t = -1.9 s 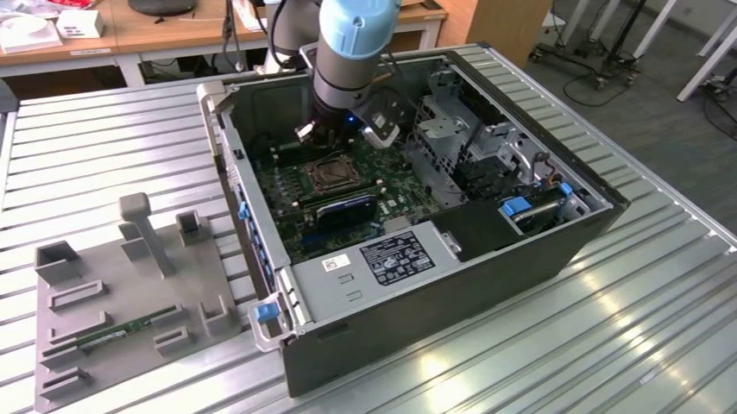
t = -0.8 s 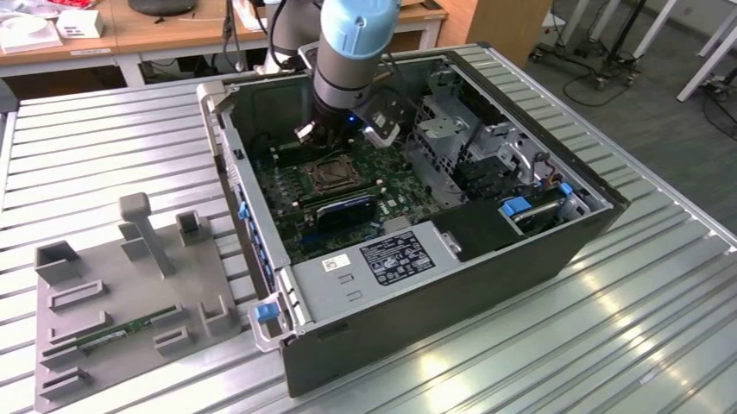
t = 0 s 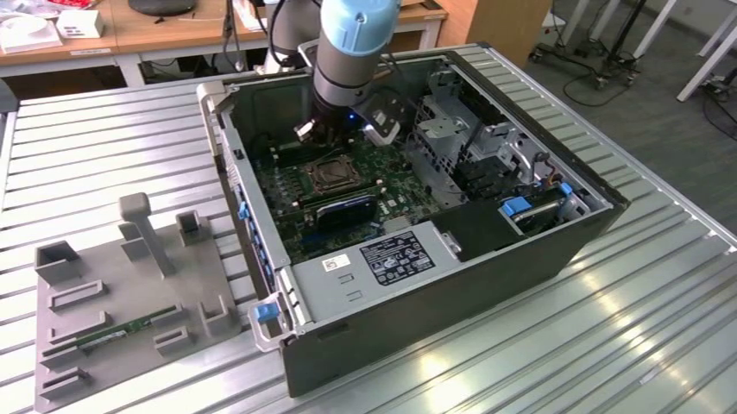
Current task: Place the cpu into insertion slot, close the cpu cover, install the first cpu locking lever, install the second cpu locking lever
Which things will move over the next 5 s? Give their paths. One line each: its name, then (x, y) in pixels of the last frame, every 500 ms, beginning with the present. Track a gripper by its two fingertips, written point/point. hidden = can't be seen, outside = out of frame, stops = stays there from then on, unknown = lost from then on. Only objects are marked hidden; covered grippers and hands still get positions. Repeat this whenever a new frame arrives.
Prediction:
gripper: (326, 149)/(326, 149) (323, 149)/(323, 149) (319, 149)/(319, 149) (316, 149)/(316, 149) (313, 147)/(313, 147) (313, 143)/(313, 143) (314, 143)/(313, 143) stops

